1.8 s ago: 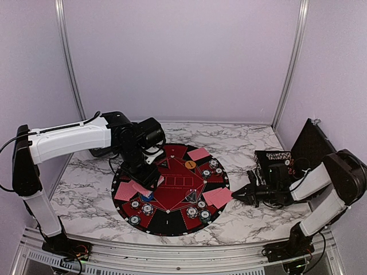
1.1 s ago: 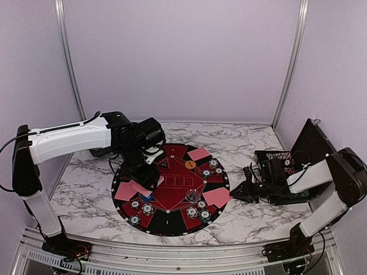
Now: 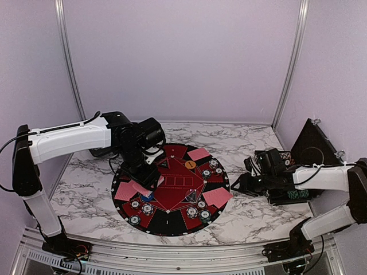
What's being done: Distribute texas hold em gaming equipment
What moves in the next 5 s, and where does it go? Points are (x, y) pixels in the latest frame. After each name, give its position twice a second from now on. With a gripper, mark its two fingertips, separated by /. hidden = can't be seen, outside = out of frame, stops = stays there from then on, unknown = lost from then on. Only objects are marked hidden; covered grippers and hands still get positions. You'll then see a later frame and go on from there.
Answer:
right gripper: (231, 187)/(232, 189) (223, 179)/(224, 182) (210, 160)/(211, 165) (192, 159)/(194, 163) (181, 162)/(183, 167) (174, 165)/(178, 169) (167, 169)/(171, 174) (165, 171)/(169, 177) (163, 173)/(167, 180) (161, 175)/(165, 183) (160, 176)/(164, 184)

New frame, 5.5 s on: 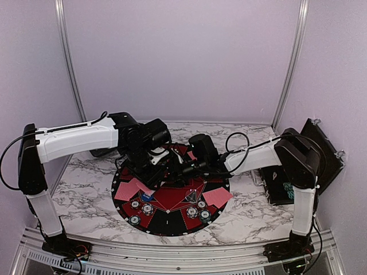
right gripper: (158, 178)/(162, 186) (160, 176)/(164, 184) (162, 172)/(166, 179) (162, 172)/(166, 178) (160, 176)/(164, 182) (161, 175)/(165, 181) (164, 172)/(167, 177) (166, 169)/(169, 174) (165, 171)/(168, 175) (165, 173)/(166, 176) (165, 174)/(166, 176)

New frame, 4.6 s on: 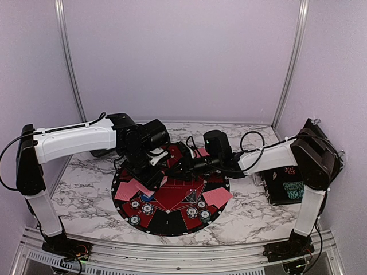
deck of red-backed cards: (151, 185) (151, 185) (151, 184) (151, 184) (150, 186) (147, 187) (144, 187) (143, 188) stops
red-backed card with black pips: (155, 181) (155, 180) (157, 177) (161, 172) (167, 168) (176, 163) (185, 160) (182, 164) (178, 170) (178, 177) (179, 184)
red-backed playing card: (151, 184) (151, 184) (152, 183) (152, 184) (150, 185) (148, 185) (145, 186) (143, 186) stops
left gripper: (157, 190)/(154, 192) (157, 190)/(154, 192) (158, 189)/(155, 192) (157, 190)/(155, 192) (155, 191)/(153, 194) (153, 192)/(150, 195) (150, 193)/(148, 196) (148, 194)/(146, 197) stops
right gripper: (165, 173)/(166, 176) (165, 174)/(166, 176) (167, 172)/(168, 174) (171, 168)/(172, 170) (178, 163)/(179, 164) (184, 159)/(185, 161) (190, 157)/(191, 159) (187, 164)/(188, 166) (185, 173)/(186, 176) (186, 183)/(186, 185) (185, 189)/(186, 192)

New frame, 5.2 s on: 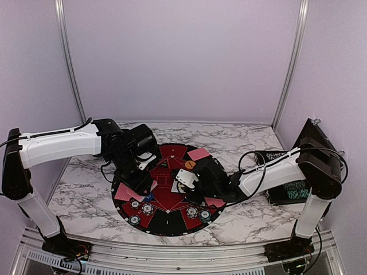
red-backed card with black pips: (179, 187) (179, 187) (179, 185) (180, 183) (180, 181) (180, 182) (180, 185) (181, 185) (183, 185) (188, 184) (193, 182)
right gripper: (185, 191)/(186, 195) (177, 182)/(179, 185) (172, 184)/(175, 188) (168, 195)/(173, 199) (165, 196)/(170, 198) (165, 190)/(169, 192) (159, 183)/(164, 185) (156, 181)/(161, 184) (161, 181)/(165, 183) (166, 180)/(170, 182) (171, 178)/(175, 181)

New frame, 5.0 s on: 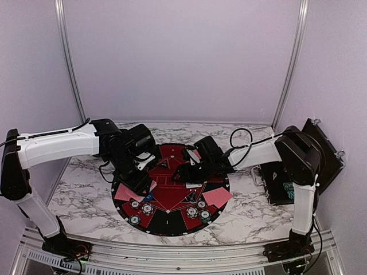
right gripper: (171, 178)/(175, 181) (169, 173)/(173, 177) (165, 172)/(169, 176) (159, 175)/(163, 179) (155, 176)/(160, 183) (154, 177)/(159, 187) (154, 177)/(159, 187) (155, 175)/(160, 183) (154, 177)/(158, 185) (152, 179)/(157, 188) (154, 176)/(159, 184)

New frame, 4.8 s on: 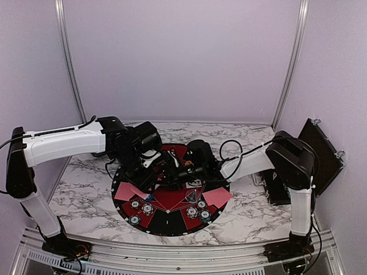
red-backed playing card: (146, 187) (147, 186) (147, 186) (148, 186) (149, 184) (151, 182) (151, 182) (151, 182) (151, 182) (151, 181) (152, 178)
right gripper: (153, 178)/(158, 186) (154, 175)/(159, 182) (154, 175)/(158, 182) (155, 174)/(159, 180) (156, 172)/(160, 177) (160, 168)/(163, 174) (160, 172)/(163, 176) (159, 175)/(161, 177) (159, 176)/(161, 178) (160, 175)/(161, 177) (162, 174)/(163, 175)

